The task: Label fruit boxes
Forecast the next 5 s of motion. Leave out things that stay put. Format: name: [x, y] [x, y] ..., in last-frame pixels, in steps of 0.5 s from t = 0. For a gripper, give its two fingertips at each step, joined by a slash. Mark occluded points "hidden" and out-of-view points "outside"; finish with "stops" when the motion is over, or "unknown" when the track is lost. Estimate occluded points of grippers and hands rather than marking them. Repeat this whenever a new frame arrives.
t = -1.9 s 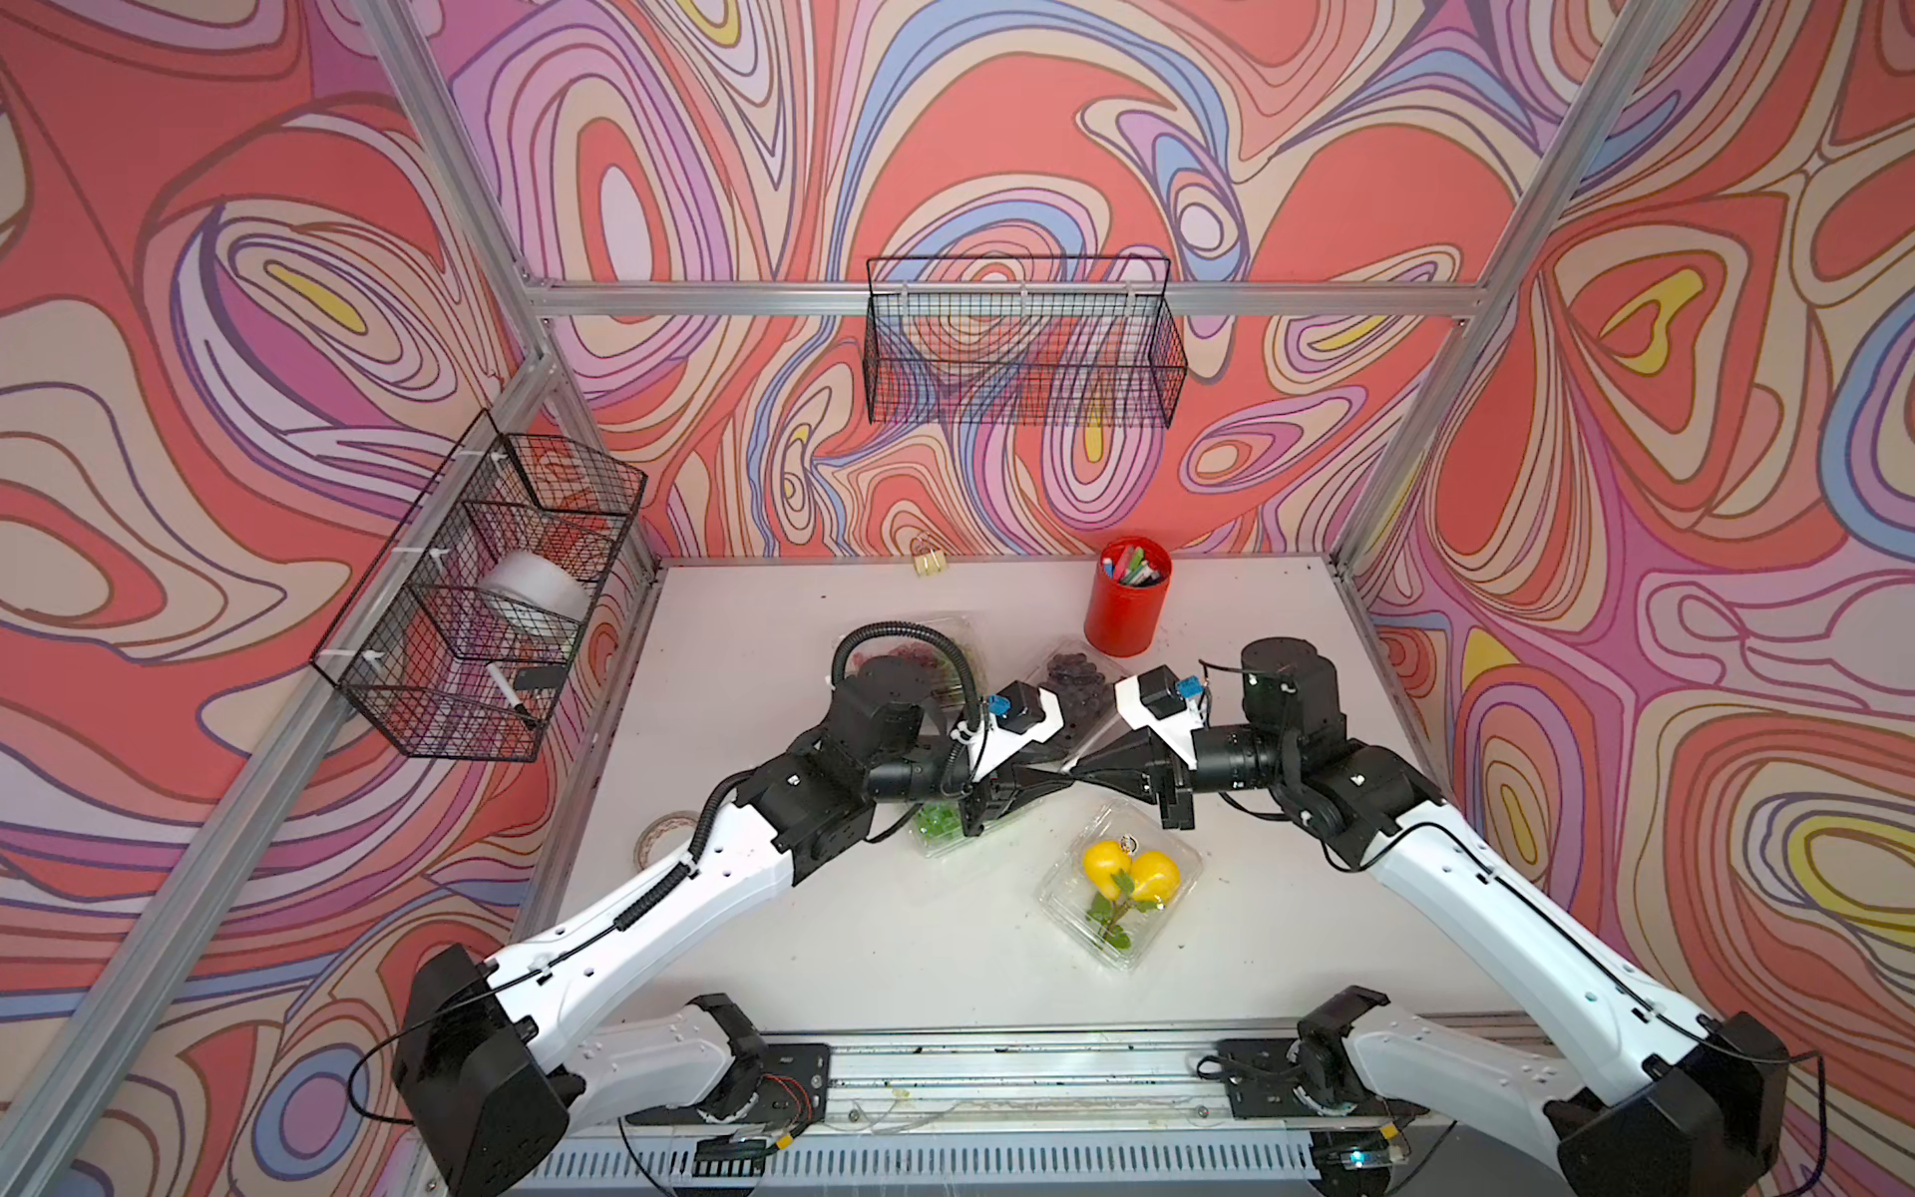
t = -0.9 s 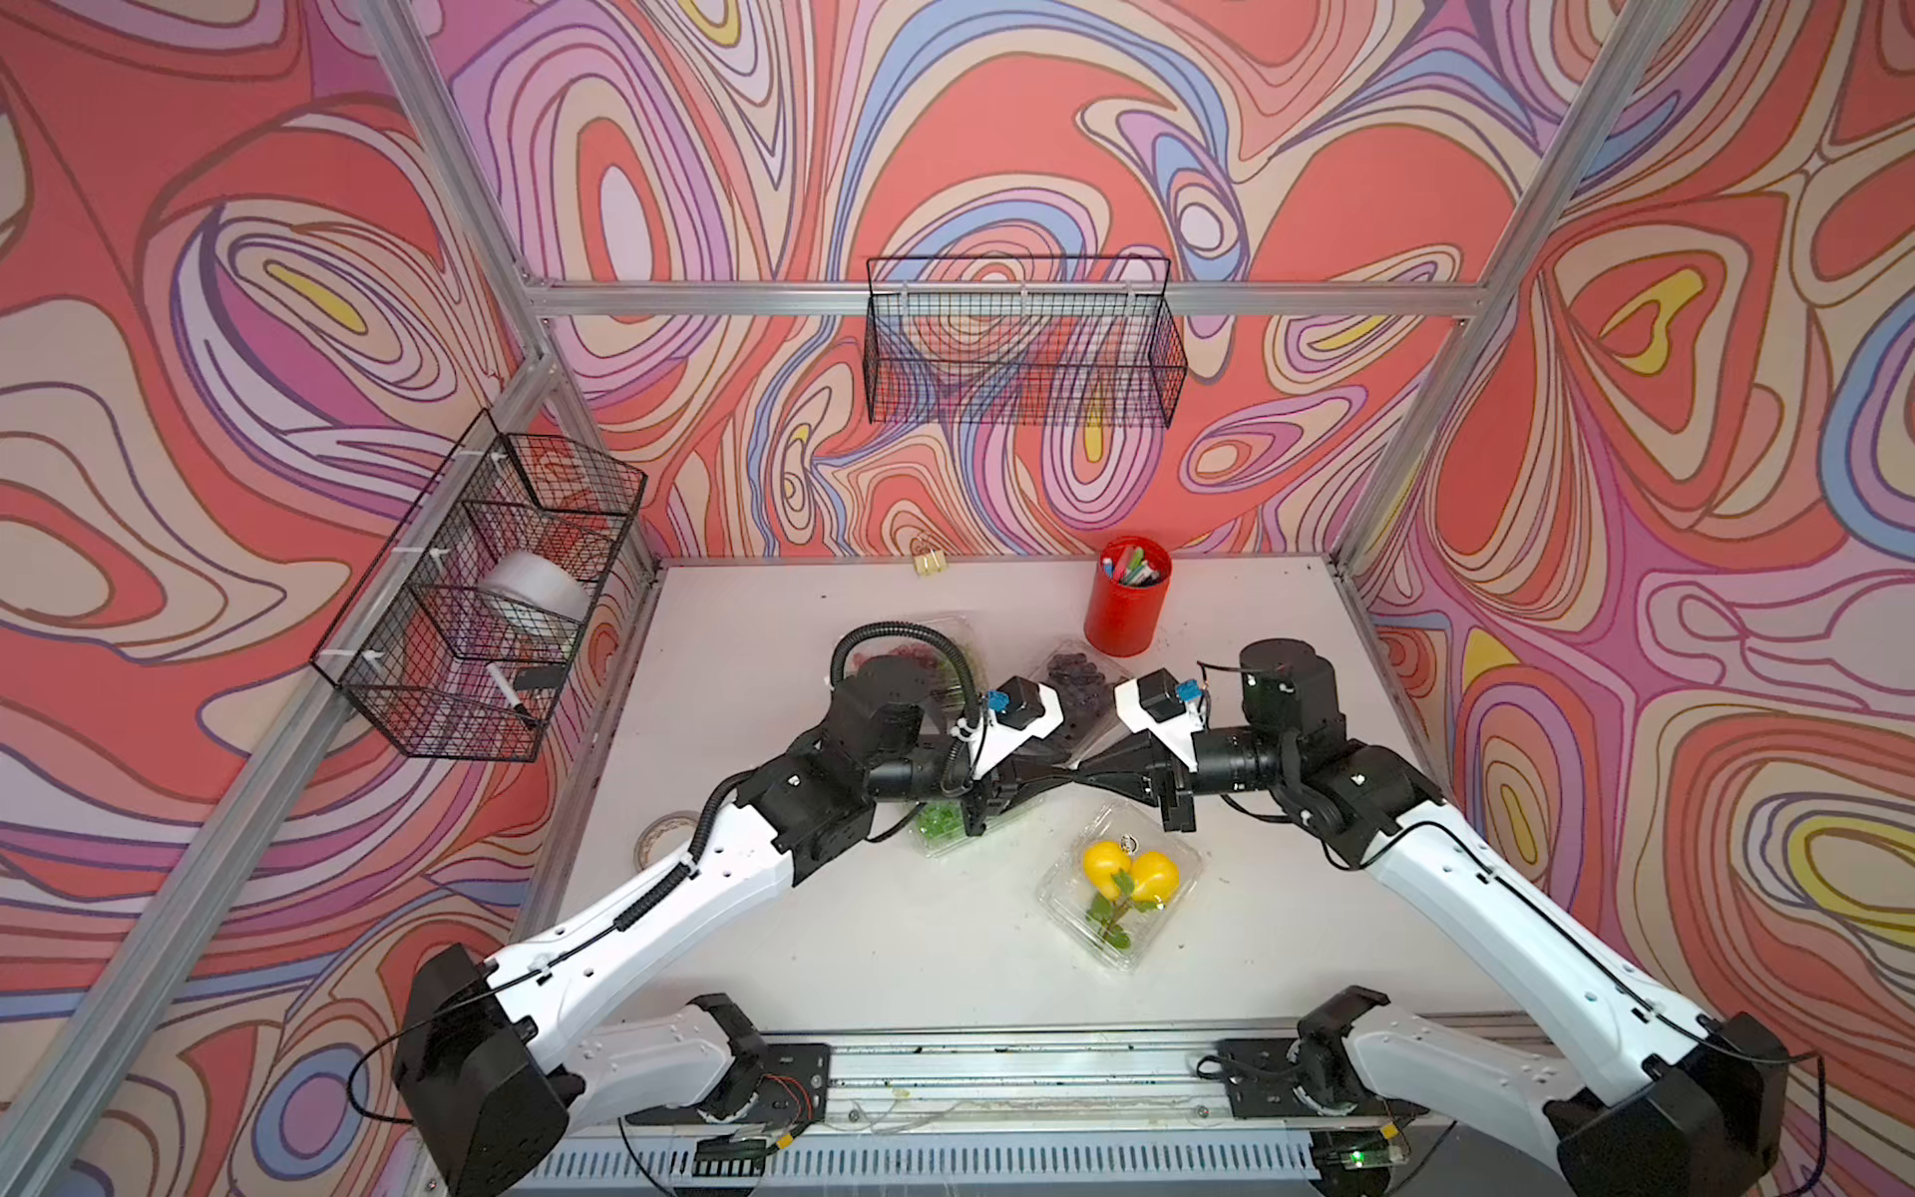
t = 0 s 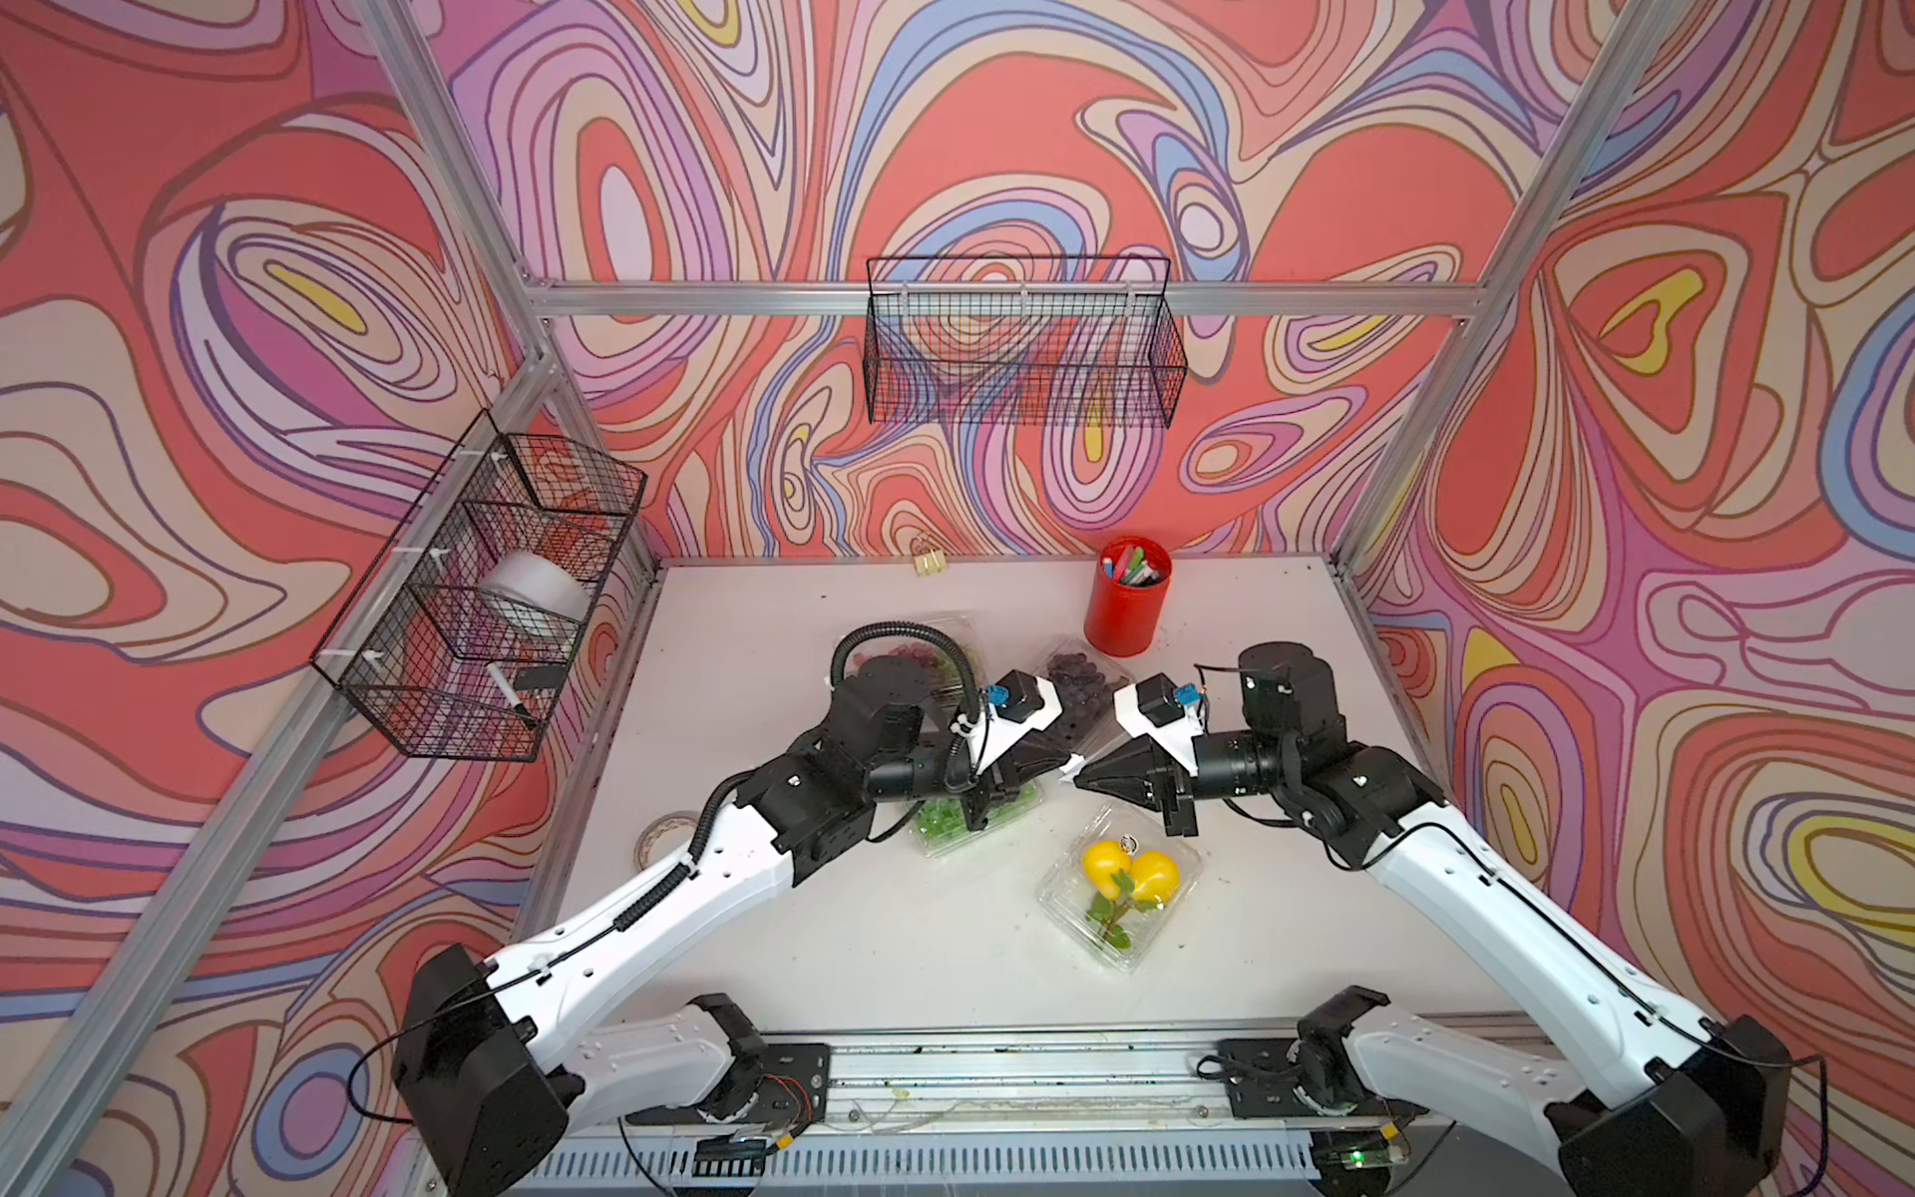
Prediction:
white sticker sheet: [1104, 742] [1101, 751] [1095, 738] [1093, 729] [1098, 725] [1107, 720] [1130, 707] [1163, 707] [1183, 736] [1179, 763] [1179, 763]
robot's left gripper: [1066, 756]/[1066, 756] [1054, 739]/[1054, 739] [997, 683]/[997, 683] [885, 662]/[885, 662] [891, 655]/[891, 655] [909, 664]/[909, 664] [903, 667]/[921, 672] [895, 672]/[918, 676] [903, 663]/[916, 665] [897, 653]/[897, 653] [890, 658]/[912, 661]
robot's right gripper: [1076, 780]/[1076, 780] [1079, 786]/[1079, 786] [1073, 766]/[1073, 766] [1068, 755]/[1068, 755] [1074, 749]/[1074, 749] [1080, 744]/[1080, 744] [1111, 711]/[1111, 711] [1152, 680]/[1152, 680] [1182, 712]/[1197, 720] [1183, 707]/[1199, 716] [1185, 675]/[1238, 696]

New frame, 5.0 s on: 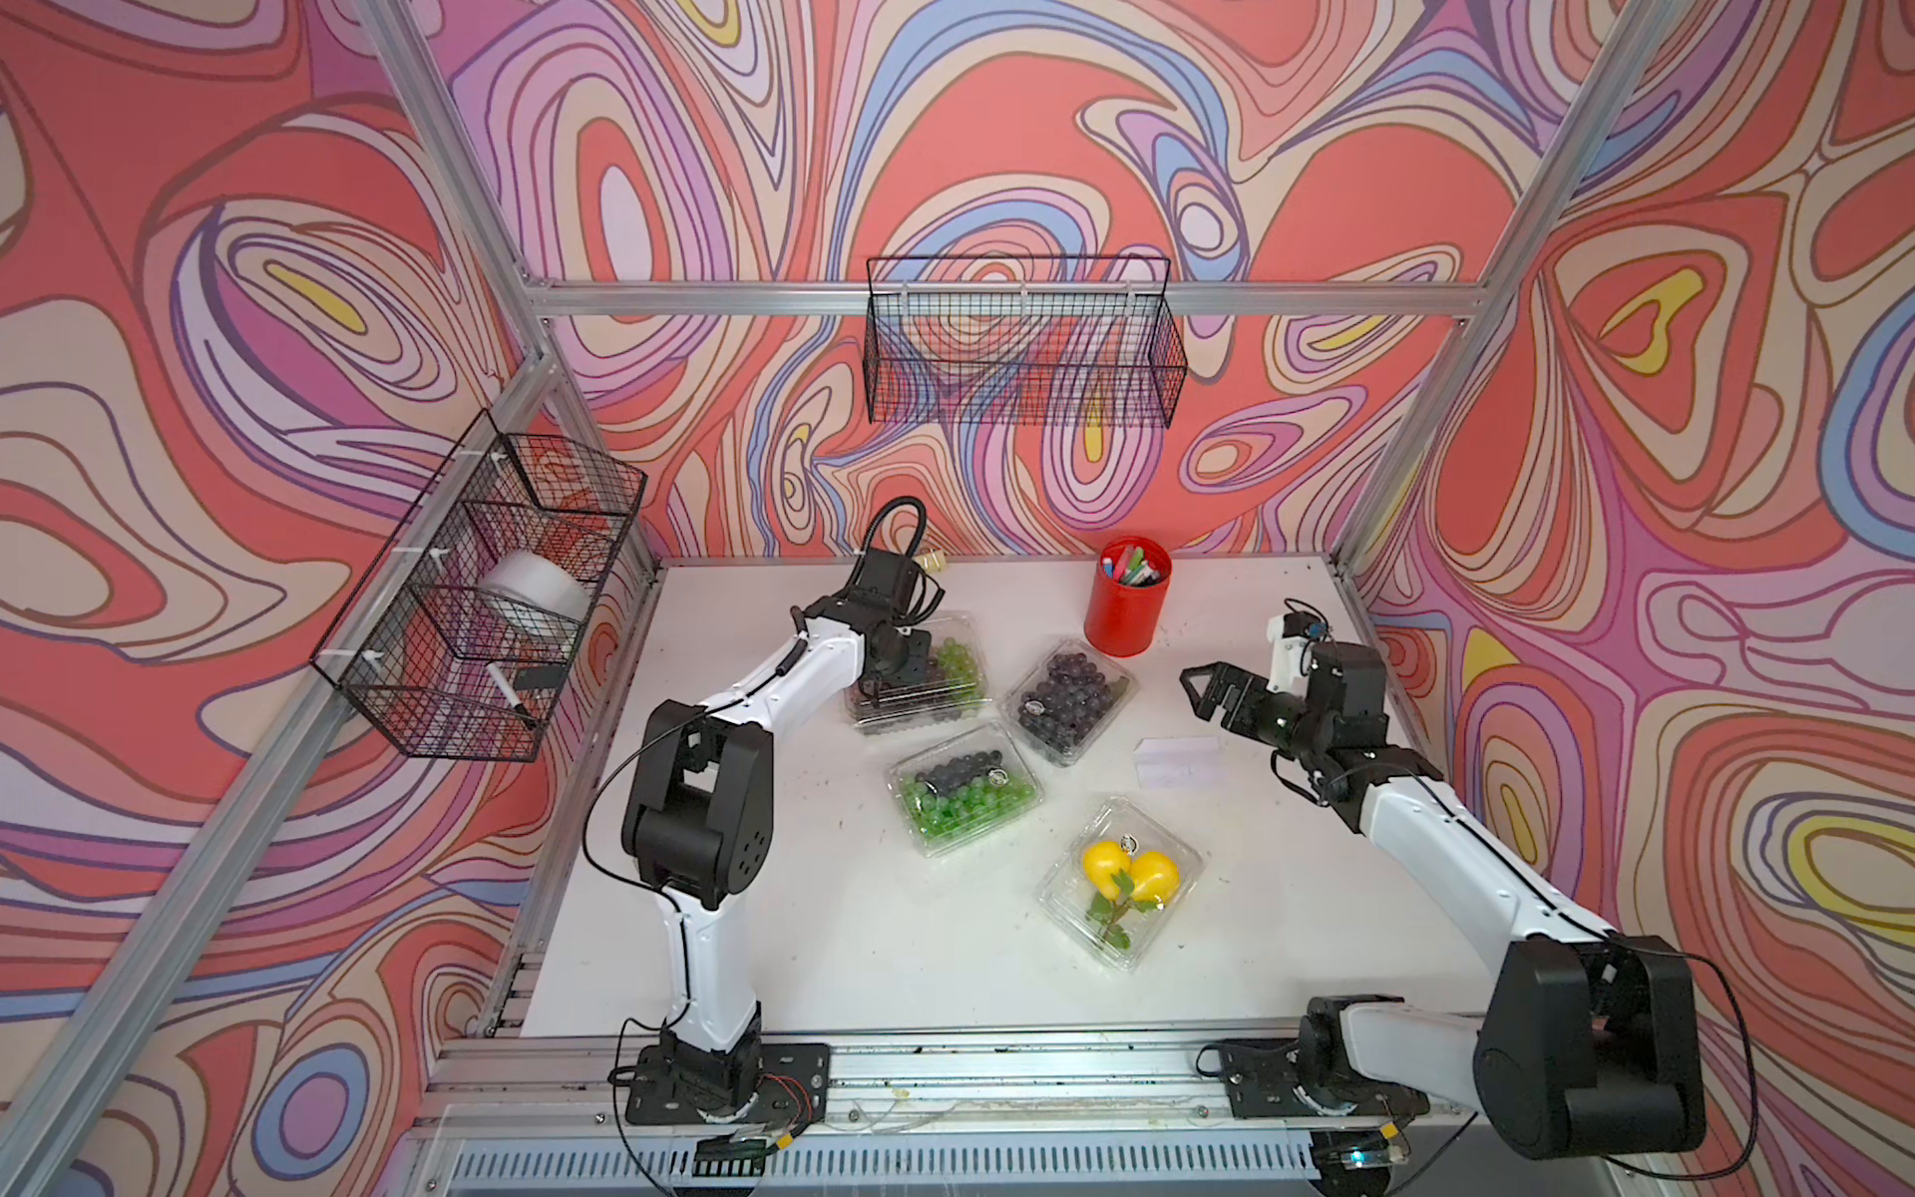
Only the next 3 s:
robot's left gripper: [890, 658]/[912, 661] [737, 699]/[811, 692] [740, 743]/[811, 736] [730, 732]/[804, 721] stops

